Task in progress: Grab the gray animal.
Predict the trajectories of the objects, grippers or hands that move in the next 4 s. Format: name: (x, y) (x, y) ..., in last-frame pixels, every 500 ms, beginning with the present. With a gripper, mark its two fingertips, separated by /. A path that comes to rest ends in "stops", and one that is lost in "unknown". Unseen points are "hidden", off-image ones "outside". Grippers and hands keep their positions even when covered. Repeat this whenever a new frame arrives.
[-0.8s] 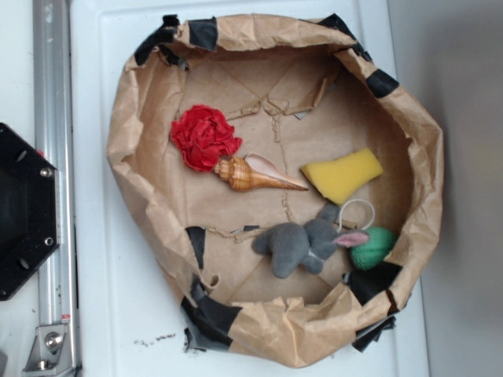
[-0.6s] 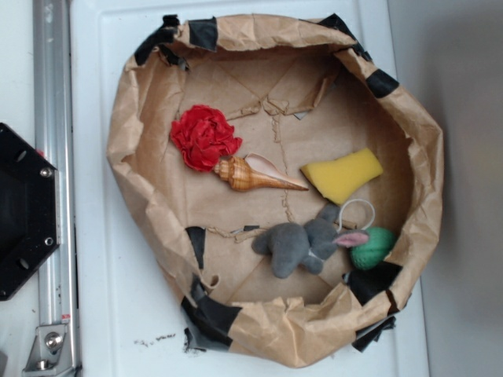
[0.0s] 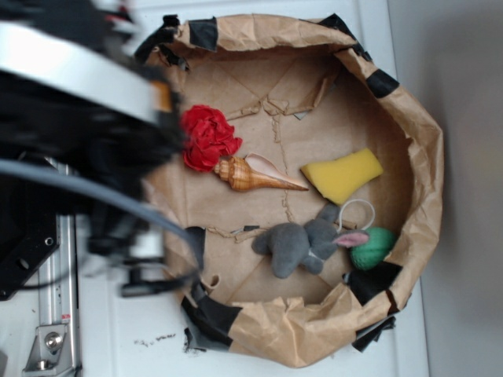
gray plush rabbit: (303, 243) (303, 243) hidden (248, 243) (248, 243) (248, 243) (248, 243) (248, 243) hidden
black robot gripper: (118, 200)/(145, 141) (262, 230)/(280, 171) (308, 254)/(322, 199) (282, 251)/(298, 206) (271, 158)/(284, 105) (271, 136)/(283, 77) (271, 173)/(283, 114) (265, 219)/(286, 163) (232, 247)/(255, 200)

